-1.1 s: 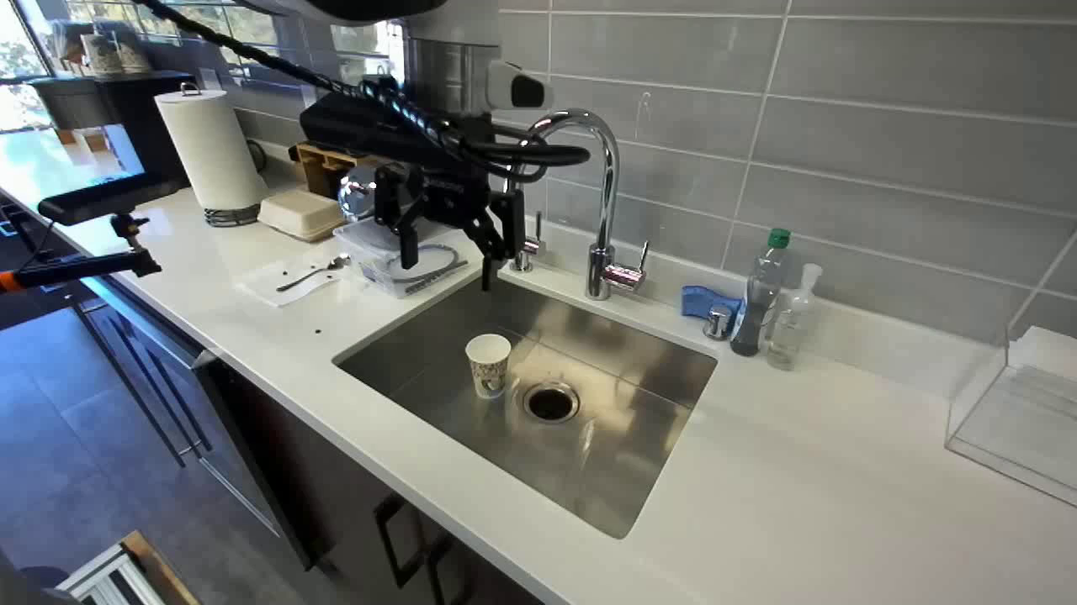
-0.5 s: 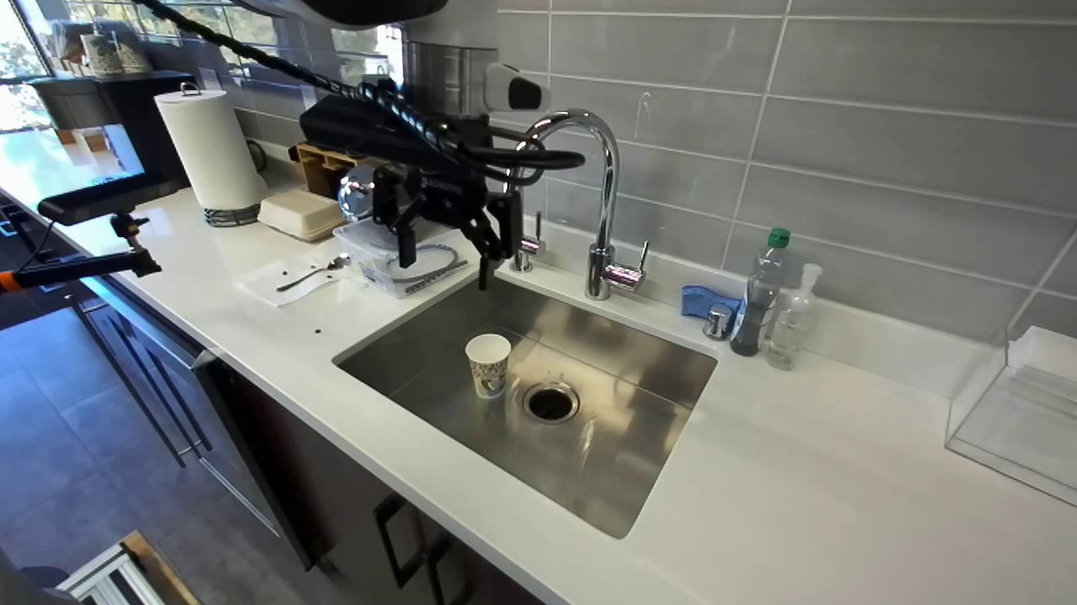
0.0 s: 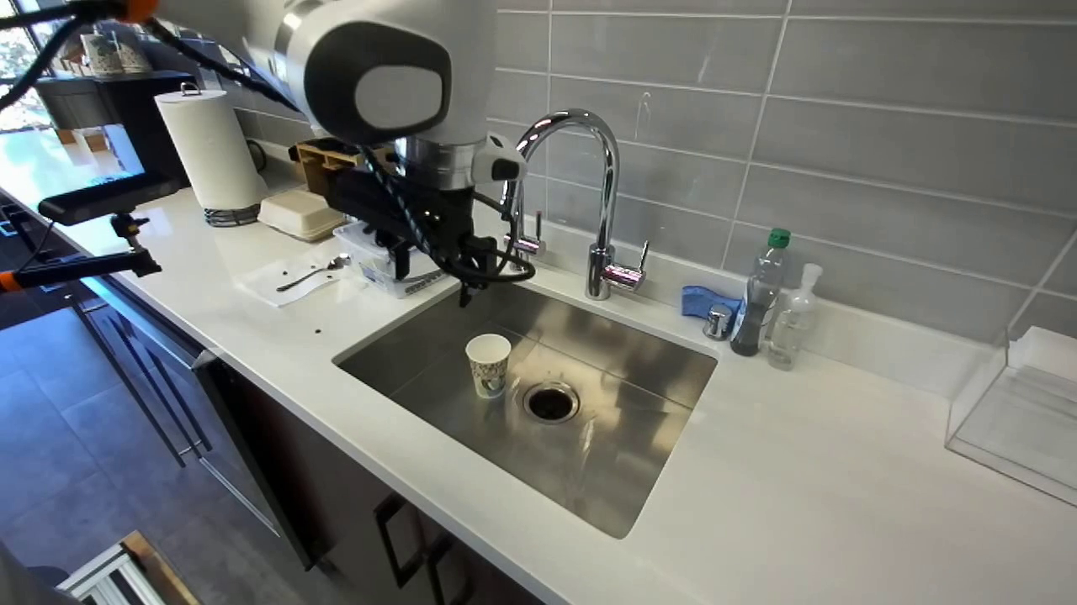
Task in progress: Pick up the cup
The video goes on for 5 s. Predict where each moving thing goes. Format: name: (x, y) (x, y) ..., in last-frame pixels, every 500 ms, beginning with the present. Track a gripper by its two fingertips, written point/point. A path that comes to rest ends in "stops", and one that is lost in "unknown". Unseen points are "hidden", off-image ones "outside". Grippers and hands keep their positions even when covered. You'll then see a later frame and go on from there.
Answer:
gripper: (463, 304)/(405, 280) (488, 349)/(441, 326) (475, 377)/(432, 351) (475, 371)/(435, 344) (504, 370)/(471, 343) (515, 376)/(489, 349) (511, 371)/(499, 355) (519, 365)/(518, 363) stops

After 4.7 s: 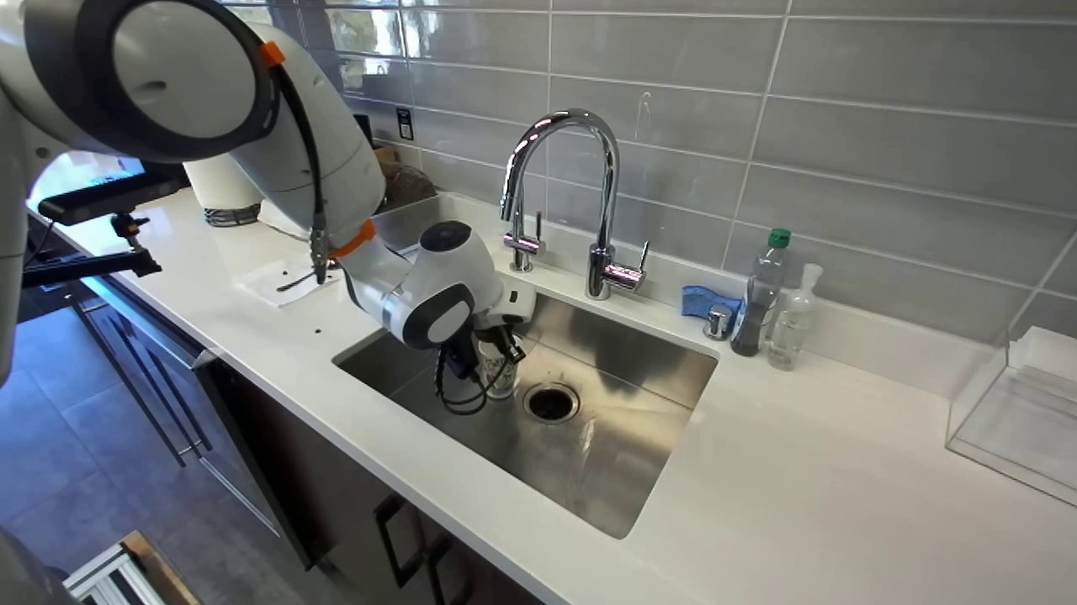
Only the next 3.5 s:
gripper: (512, 360)/(511, 359) (514, 365)/(513, 363) (516, 368)/(506, 359) (526, 362)/(500, 338) (526, 342)/(494, 317) (519, 308)/(481, 286) (506, 263)/(466, 242) (539, 179)/(498, 159)

